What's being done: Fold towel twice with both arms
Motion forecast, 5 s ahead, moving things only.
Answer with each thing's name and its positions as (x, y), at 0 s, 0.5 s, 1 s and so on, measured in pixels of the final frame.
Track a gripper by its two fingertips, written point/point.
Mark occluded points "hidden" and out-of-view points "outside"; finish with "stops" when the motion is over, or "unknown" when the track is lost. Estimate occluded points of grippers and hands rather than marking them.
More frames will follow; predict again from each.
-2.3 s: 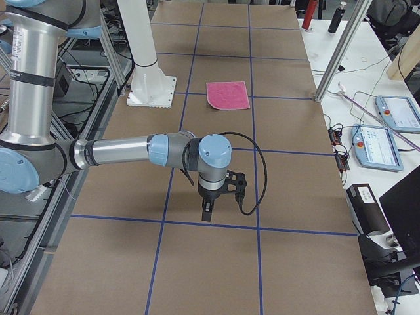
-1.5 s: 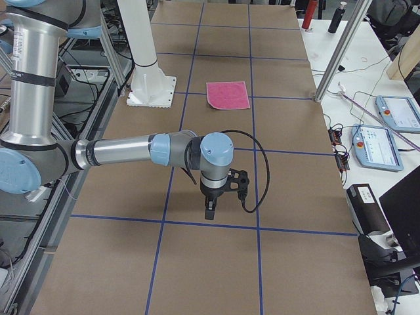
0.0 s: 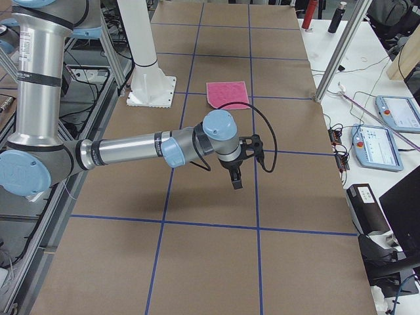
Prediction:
robot's left gripper: outside (247, 3)/(244, 7) (242, 19)/(241, 21) (236, 41)/(238, 43) (229, 53)/(231, 56) (224, 59)/(226, 62) (222, 61)/(225, 64) (222, 62)/(225, 64) (218, 68)/(220, 70) (216, 76)/(218, 78) (215, 80)/(217, 81)
robot's right gripper: (235, 165)/(240, 187) (237, 131)/(236, 150) (236, 111)/(231, 128) (228, 100)/(220, 114) (221, 94)/(211, 106) (216, 93)/(206, 104) (214, 99)/(207, 106) (212, 102)/(209, 105) (212, 102)/(212, 102) stops

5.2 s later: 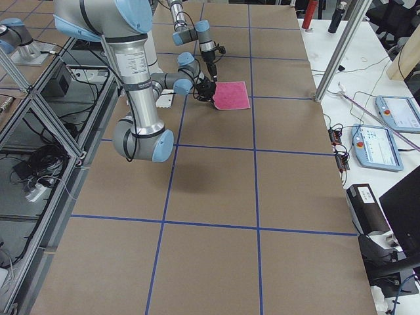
robot's left gripper: (214, 80)/(216, 82) (211, 81)/(213, 83) (209, 82)/(211, 84) (208, 83)/(210, 85) (209, 83)/(211, 85) (209, 83)/(211, 86) (208, 84)/(210, 86) (207, 85)/(209, 87) (207, 86)/(208, 87) (206, 86)/(208, 88) (203, 87)/(206, 89)

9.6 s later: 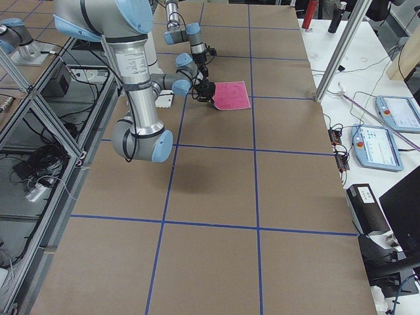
robot's left gripper: (207, 83)/(208, 84) (208, 83)/(208, 83) (209, 79)/(209, 79) (212, 73)/(212, 73) (218, 70)/(218, 70) (226, 73)/(226, 73) (232, 74)/(232, 74) (235, 78)/(235, 78) (235, 79)/(235, 79) stops
robot's right gripper: (213, 103)/(213, 103) (213, 102)/(213, 102) (211, 95)/(211, 95) (206, 89)/(206, 89) (214, 95)/(214, 95) (222, 97)/(222, 97) (231, 97)/(231, 97) (237, 98)/(237, 98) (242, 99)/(242, 99) (244, 101)/(244, 101) (248, 98)/(244, 104)

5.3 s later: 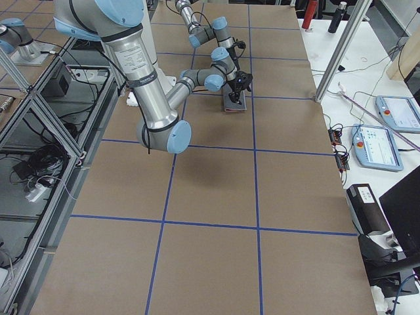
pink and grey towel: (234, 97) (234, 97) (234, 97) (234, 97) (234, 97) (234, 97) (234, 97) (234, 94) (232, 88) (235, 82) (235, 80)
robot's left gripper: (234, 75)/(239, 77) (230, 75)/(235, 78) (223, 80)/(229, 82) (223, 83)/(229, 83) (223, 83)/(228, 83) (223, 83)/(228, 84) (224, 83)/(228, 84) (226, 83)/(226, 83) (229, 72)/(229, 72) (237, 62)/(237, 62) (234, 67)/(234, 67)
robot's right gripper: (249, 93)/(241, 104) (251, 99)/(245, 112) (253, 106)/(249, 119) (253, 105)/(249, 119) (253, 105)/(249, 118) (253, 105)/(249, 118) (253, 104)/(249, 118) (253, 105)/(249, 118) (253, 107)/(250, 120) (254, 119)/(252, 133) (255, 125)/(252, 139)

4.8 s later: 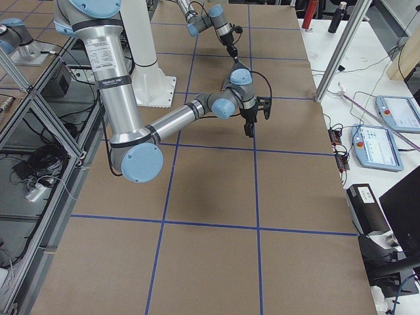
pink and grey towel: (236, 79) (234, 82) (232, 85) (230, 89) stops
robot's left gripper: (237, 62)/(237, 62) (229, 73)/(230, 73) (227, 83)/(227, 83) (228, 86)/(228, 86) (232, 76)/(233, 80) (245, 47)/(243, 52) (252, 13)/(247, 18) outside outside outside outside
robot's right gripper: (255, 122)/(252, 136) (255, 126)/(253, 140) (256, 126)/(253, 140) (256, 126)/(253, 140) (256, 127)/(254, 141) (254, 154)/(255, 171) (237, 192)/(241, 213) (222, 213)/(225, 236) (219, 216)/(222, 240) stops

